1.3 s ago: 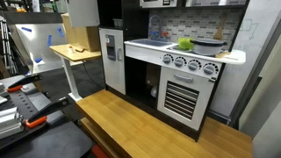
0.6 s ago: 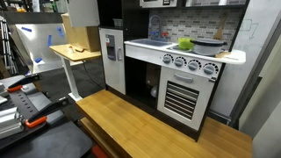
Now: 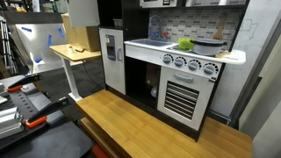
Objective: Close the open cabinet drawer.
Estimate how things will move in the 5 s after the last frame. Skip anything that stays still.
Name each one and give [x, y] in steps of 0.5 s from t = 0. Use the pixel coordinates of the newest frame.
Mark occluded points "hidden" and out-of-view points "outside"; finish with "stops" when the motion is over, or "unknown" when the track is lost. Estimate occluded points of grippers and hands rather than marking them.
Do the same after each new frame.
white cabinet door with window: [83, 13] [83, 13] [83, 13] [83, 13] [83, 13] [83, 13] [86, 13] [97, 13] [103, 13] stops

